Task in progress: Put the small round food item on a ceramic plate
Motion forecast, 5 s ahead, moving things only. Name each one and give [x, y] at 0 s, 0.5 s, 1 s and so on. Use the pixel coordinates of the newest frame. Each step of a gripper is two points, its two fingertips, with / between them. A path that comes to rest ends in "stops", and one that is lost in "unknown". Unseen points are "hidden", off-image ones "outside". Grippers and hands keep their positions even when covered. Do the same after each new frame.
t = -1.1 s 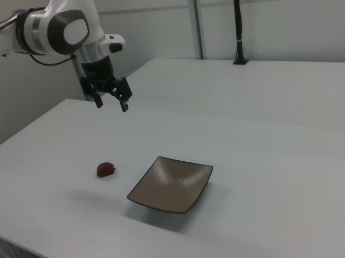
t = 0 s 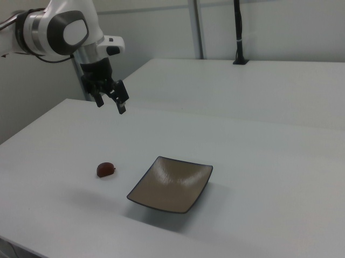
small dark red food item: [106, 170] [106, 170] [106, 170] [106, 170] [106, 170] [106, 170] [106, 170] [106, 169] [106, 162] [107, 142] [111, 130]
gripper: [122, 113]/[102, 107] [108, 124]/[96, 113] [103, 135]/[92, 125] [105, 146]/[97, 134] [104, 162]/[97, 149] [105, 172]/[98, 160] [106, 175]/[101, 166] [105, 172]/[103, 169] [105, 170]/[104, 168] [105, 145]/[104, 144] [109, 126]/[108, 125]

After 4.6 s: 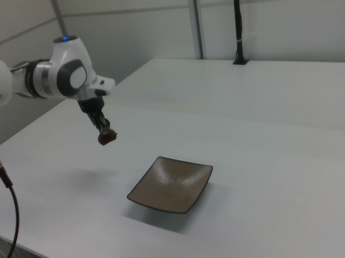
small dark red food item: [107, 137] [112, 128] [121, 125] [138, 132] [157, 151] [167, 164] [169, 173] [171, 182] [172, 186] stops
gripper: [106, 138]/[105, 137] [110, 124]/[108, 123] [121, 125]/[119, 125] [139, 131]/[136, 131] [163, 149]/[160, 149] [169, 171]/[166, 170] [172, 183]/[167, 182] [178, 186]/[163, 183] [184, 182]/[159, 177] [171, 131]/[145, 127] [142, 109]/[119, 104]

